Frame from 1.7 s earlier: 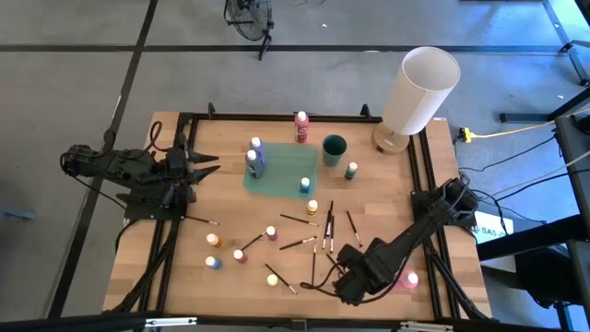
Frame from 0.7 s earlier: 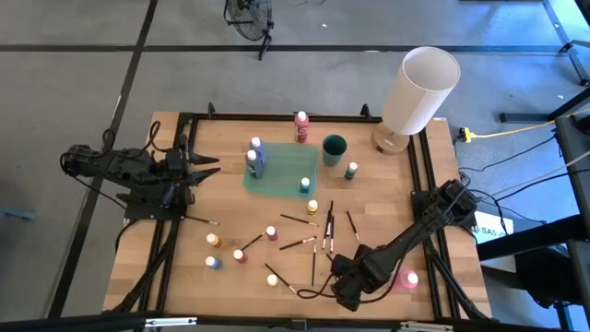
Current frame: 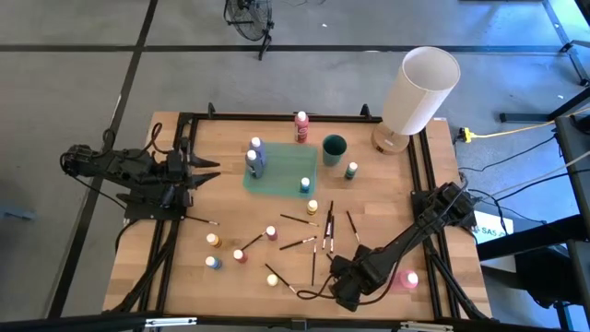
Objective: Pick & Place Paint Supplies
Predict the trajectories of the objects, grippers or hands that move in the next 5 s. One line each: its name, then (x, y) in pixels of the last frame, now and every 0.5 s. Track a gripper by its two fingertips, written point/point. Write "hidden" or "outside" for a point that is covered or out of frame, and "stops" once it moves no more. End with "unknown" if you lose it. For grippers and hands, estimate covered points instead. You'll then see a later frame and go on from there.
black-handled paintbrush: (342, 270) (342, 270) (342, 270) (342, 270) (342, 271) (342, 272) (348, 266) (352, 254) (332, 235) (313, 213) (304, 201)
robot's left gripper: (221, 166)/(222, 173) (221, 167)/(222, 174) (221, 167)/(222, 174) (221, 167)/(222, 174) (221, 167)/(222, 175) (221, 167)/(222, 175) (221, 167)/(222, 175) (221, 167)/(222, 175) (221, 167)/(222, 175) (221, 167)/(222, 175) (226, 181)/(225, 188)
robot's right gripper: (349, 288)/(355, 275) (350, 289)/(356, 275) (352, 290)/(359, 277) (352, 287)/(358, 276) (355, 282)/(358, 277) (356, 281)/(356, 280) (363, 276)/(363, 276) (368, 263)/(368, 263) (338, 239)/(338, 239) (323, 214)/(323, 214) (318, 198)/(318, 198)

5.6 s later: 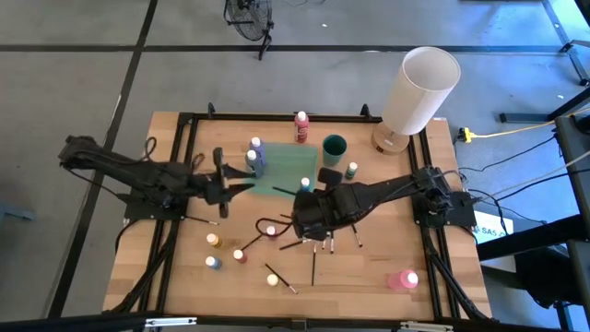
black-handled paintbrush: (299, 196) (295, 185) (281, 182) (275, 185) (272, 186) (267, 184) (259, 180) (253, 184) (252, 196) (257, 203) (262, 212)
robot's left gripper: (255, 177)/(255, 184) (263, 182)/(264, 187) (267, 182)/(268, 186) (271, 182)/(271, 184) (272, 179)/(272, 181) (270, 180)/(270, 180) (269, 178)/(269, 178) (260, 174)/(260, 176) (256, 196)/(255, 198) (260, 202)/(260, 204) (265, 212)/(264, 213)
robot's right gripper: (313, 199)/(313, 199) (308, 191)/(308, 191) (294, 189)/(294, 189) (289, 194)/(289, 194) (287, 195)/(287, 195) (287, 195)/(287, 195) (289, 202)/(292, 195) (297, 214)/(301, 205) (282, 218)/(285, 208) (266, 223)/(269, 213) (265, 217)/(270, 207)

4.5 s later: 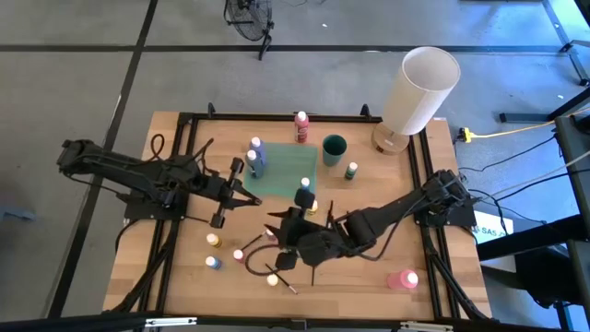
black-handled paintbrush: (257, 203) (262, 212) (264, 215) (266, 217) (281, 213) (318, 202) (344, 187) (351, 171) hidden hidden hidden
robot's left gripper: (260, 202)/(260, 204) (265, 212)/(264, 213) (269, 214)/(268, 216) (268, 215)/(267, 217) (271, 208)/(269, 212) (266, 174)/(267, 183) (261, 176)/(262, 185) (261, 179)/(261, 189) (260, 184)/(260, 193) stops
robot's right gripper: (266, 223)/(269, 213) (265, 217)/(270, 207) (258, 221)/(262, 211) (260, 219)/(261, 216) (268, 215)/(268, 213) (319, 205)/(320, 203) (342, 182)/(344, 181) (350, 163)/(352, 162) (332, 153)/(334, 152) (328, 147)/(329, 146) (330, 137)/(332, 136)

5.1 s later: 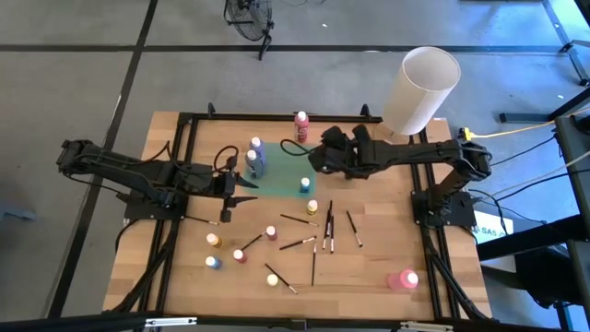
robot's right gripper: (330, 138)/(331, 137) (332, 137)/(333, 136) (329, 140)/(333, 137) (317, 147)/(326, 137) (334, 212)/(339, 200) (356, 233)/(364, 223) (358, 242)/(368, 234) (357, 244)/(367, 237) (358, 246)/(367, 239) (358, 247)/(366, 240) (359, 244)/(361, 243)

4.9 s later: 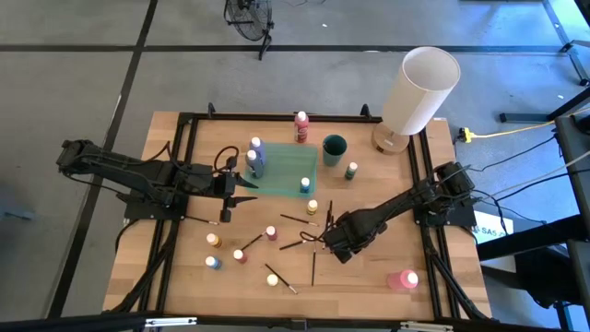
black-handled paintbrush: hidden hidden (348, 226) (317, 221) (285, 217) (258, 214) (247, 216) (245, 216) (243, 212) (240, 215) (239, 216)
robot's left gripper: (258, 188)/(257, 197) (258, 190)/(257, 199) (258, 194)/(256, 203) (257, 199)/(255, 208) (238, 213)/(237, 220) (227, 219)/(228, 222) (237, 234)/(237, 234) (244, 219)/(244, 220) (249, 210)/(248, 211) stops
robot's right gripper: (359, 245)/(362, 242) (360, 243)/(360, 243) (361, 239)/(361, 239) (357, 243)/(357, 243) (298, 235)/(298, 235) (267, 223)/(267, 223) (257, 227)/(257, 227) stops

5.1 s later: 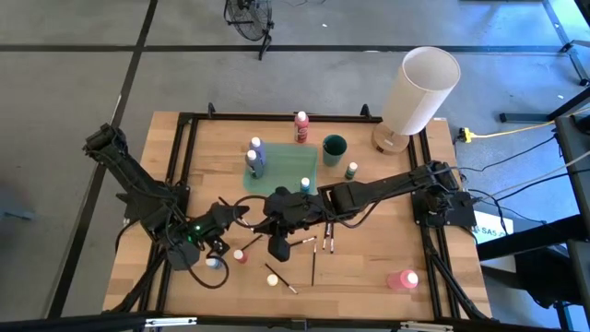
black-handled paintbrush: (239, 216) (236, 207) (229, 204) (232, 213) (237, 232) (246, 242) (250, 244) (253, 243) (255, 241) stops
robot's left gripper: (249, 207)/(249, 207) (246, 200)/(246, 200) (239, 200)/(239, 201) (238, 221)/(238, 222) (240, 234)/(239, 235) (249, 246)/(249, 248) (259, 244)/(259, 245) stops
robot's right gripper: (255, 230)/(255, 230) (256, 233)/(256, 229) (260, 253)/(259, 238) (248, 257)/(247, 234) (246, 252)/(247, 230) (244, 255)/(242, 232) (245, 261)/(242, 239) (244, 254)/(241, 235) (243, 248)/(241, 238) (242, 243)/(242, 241) (242, 240)/(242, 239)

